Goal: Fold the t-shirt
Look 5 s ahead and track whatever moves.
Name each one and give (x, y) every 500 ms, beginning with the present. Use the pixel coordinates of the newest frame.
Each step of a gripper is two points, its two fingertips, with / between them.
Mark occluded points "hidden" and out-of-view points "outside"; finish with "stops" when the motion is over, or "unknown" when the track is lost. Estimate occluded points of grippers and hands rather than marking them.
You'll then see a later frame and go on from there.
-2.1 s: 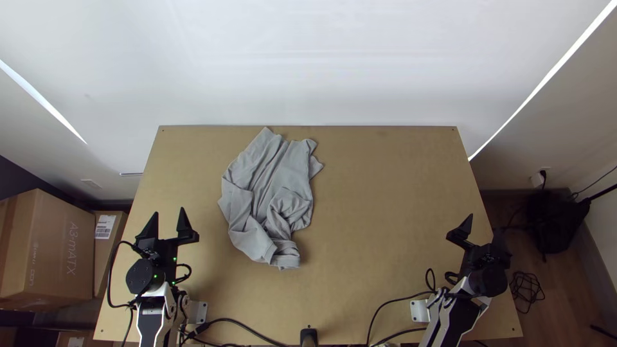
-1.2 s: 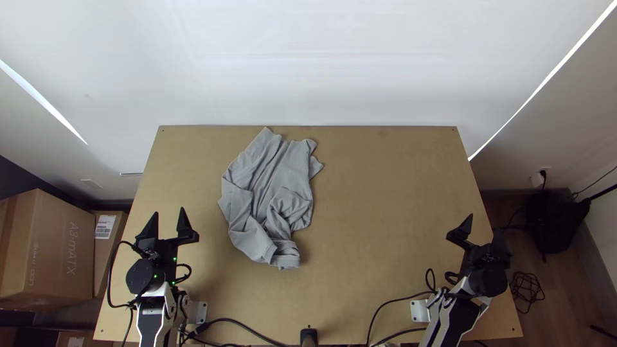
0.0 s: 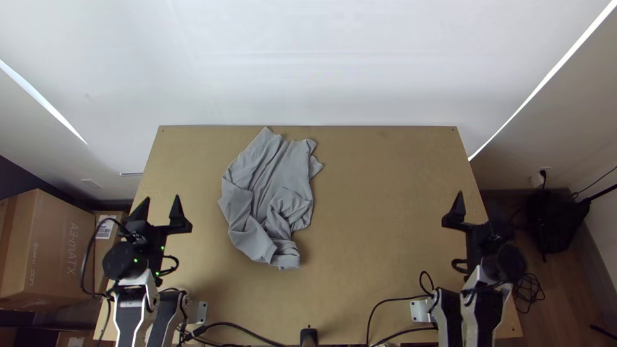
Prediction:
grey t-shirt: (271, 196) (271, 196) (271, 196) (271, 196) (271, 196) (271, 196) (274, 196) (295, 199) (324, 201) (335, 201) (335, 201)
robot's left gripper: (154, 197)/(186, 196) (135, 172)/(169, 170) (127, 203)/(157, 196) (127, 209)/(157, 202) (134, 215)/(163, 206) (133, 214)/(161, 205) (134, 209)/(161, 200) (154, 186)/(180, 181) (175, 171)/(202, 169) (184, 164)/(211, 163) (185, 164)/(213, 164)
robot's right gripper: (458, 189)/(492, 196) (417, 140)/(453, 134) (326, 181)/(353, 166) (286, 226)/(310, 218) (258, 268)/(284, 257) (252, 268)/(278, 259) (270, 258)/(294, 249) (333, 230)/(356, 229) (391, 220)/(413, 227) (417, 217)/(442, 224) (383, 206)/(409, 204)

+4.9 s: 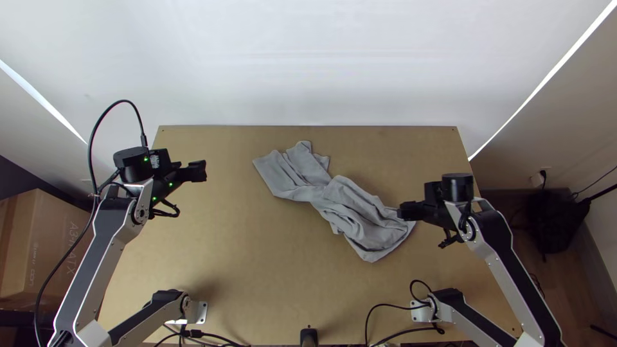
robot's left gripper: (184, 164)/(212, 163) (186, 166)/(213, 165) (184, 166)/(212, 165) (182, 164)/(210, 163) (176, 165)/(204, 163) (174, 165)/(203, 163) (174, 165)/(203, 163) (174, 164)/(202, 162) (172, 164)/(201, 162) (181, 159)/(209, 158) (232, 142)/(255, 145)
robot's right gripper: (392, 205)/(419, 203) (370, 208)/(394, 208) (363, 197)/(386, 197) (368, 199)/(391, 200) (364, 202)/(387, 203) (375, 188)/(398, 192) (382, 183)/(406, 188) (373, 194)/(396, 199) (370, 199)/(392, 204) (376, 195)/(398, 202) (392, 181)/(415, 189)

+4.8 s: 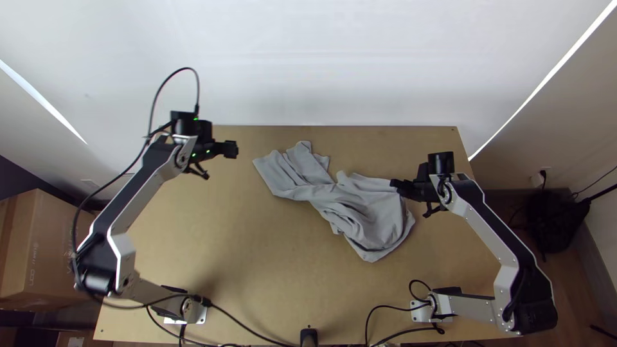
grey t-shirt: (342, 199) (347, 200) (347, 200) (347, 200) (347, 200) (348, 196) (346, 180) (341, 170) (343, 190) (337, 219) (314, 255)
robot's left gripper: (216, 147)/(241, 149) (245, 152)/(266, 157) (264, 150)/(285, 157) (245, 159)/(265, 166) (249, 164)/(268, 172) (247, 158)/(268, 165) (214, 132)/(240, 136) (167, 93)/(201, 93) (55, 54)/(104, 47) outside (128, 189)/(163, 186)
robot's right gripper: (386, 185)/(409, 193) (399, 176)/(422, 186) (401, 177)/(423, 187) (400, 177)/(422, 188) (400, 177)/(422, 188) (402, 176)/(424, 187) (423, 160)/(448, 169) (454, 98)/(486, 105) (533, 64)/(572, 68) outside (438, 161)/(458, 164)

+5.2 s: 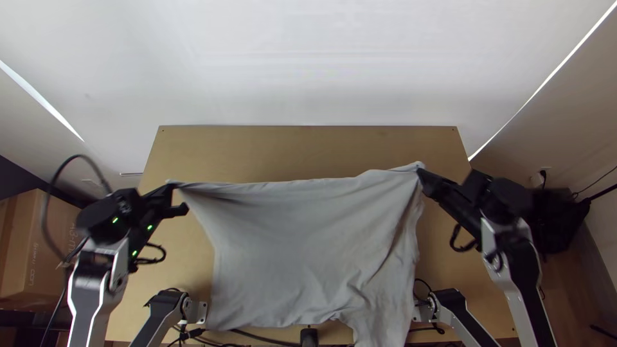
grey t-shirt: (314, 253) (314, 246) (314, 213) (313, 207) stops
robot's left gripper: (160, 186)/(191, 183) (196, 173)/(221, 170) (209, 140)/(232, 137) (209, 131)/(231, 128) (184, 109)/(209, 102) (172, 149)/(200, 143) (170, 173)/(200, 169) (170, 175)/(200, 172) (169, 174)/(199, 171) (182, 198)/(210, 202) (192, 249)/(212, 262)
robot's right gripper: (407, 164)/(428, 170) (381, 158)/(401, 166) (381, 130)/(401, 139) (383, 120)/(404, 128) (401, 105)/(424, 117) (411, 172)/(435, 185) (403, 225)/(426, 237) (394, 239)/(417, 251) (387, 242)/(410, 252) (383, 235)/(405, 245) (384, 233)/(406, 242)

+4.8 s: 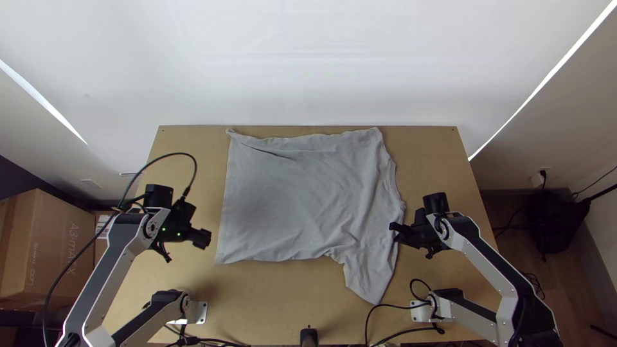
grey t-shirt: (312, 204) (312, 204) (312, 204) (313, 204) (314, 195) (314, 176) (311, 148) (307, 114) (311, 106) (322, 195) (310, 253)
robot's left gripper: (190, 228)/(214, 238) (196, 256)/(214, 273) (209, 257)/(224, 274) (217, 254)/(232, 271) (209, 242)/(228, 255) (200, 206)/(224, 212) (172, 145)/(203, 148) (102, 65)/(145, 65) outside/(54, 27) outside (153, 190)/(186, 192)
robot's right gripper: (383, 234)/(406, 243) (384, 233)/(406, 242) (384, 232)/(407, 241) (386, 230)/(408, 240) (397, 225)/(420, 235) (405, 199)/(430, 207) (421, 130)/(448, 139) (470, 32)/(501, 43) outside outside (435, 165)/(461, 167)

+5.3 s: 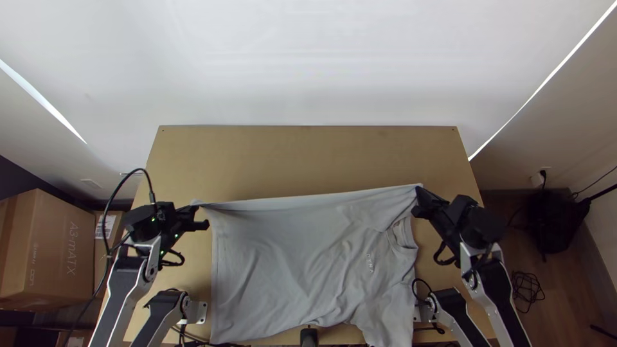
grey t-shirt: (316, 264) (314, 259) (310, 230) (308, 210) (309, 205) (309, 206) (309, 210) stops
robot's left gripper: (185, 206)/(212, 207) (196, 195)/(221, 194) (202, 165)/(225, 164) (209, 148)/(230, 147) (209, 145)/(230, 142) (205, 152)/(227, 149) (204, 166)/(227, 163) (204, 177)/(226, 173) (198, 177)/(221, 173) (178, 171)/(203, 167) (175, 172)/(201, 168)
robot's right gripper: (405, 183)/(428, 187) (388, 170)/(409, 177) (384, 148)/(404, 156) (380, 136)/(399, 144) (381, 131)/(400, 140) (385, 132)/(405, 141) (382, 151)/(403, 159) (381, 161)/(402, 169) (389, 165)/(412, 174) (401, 196)/(427, 207) (391, 233)/(415, 244)

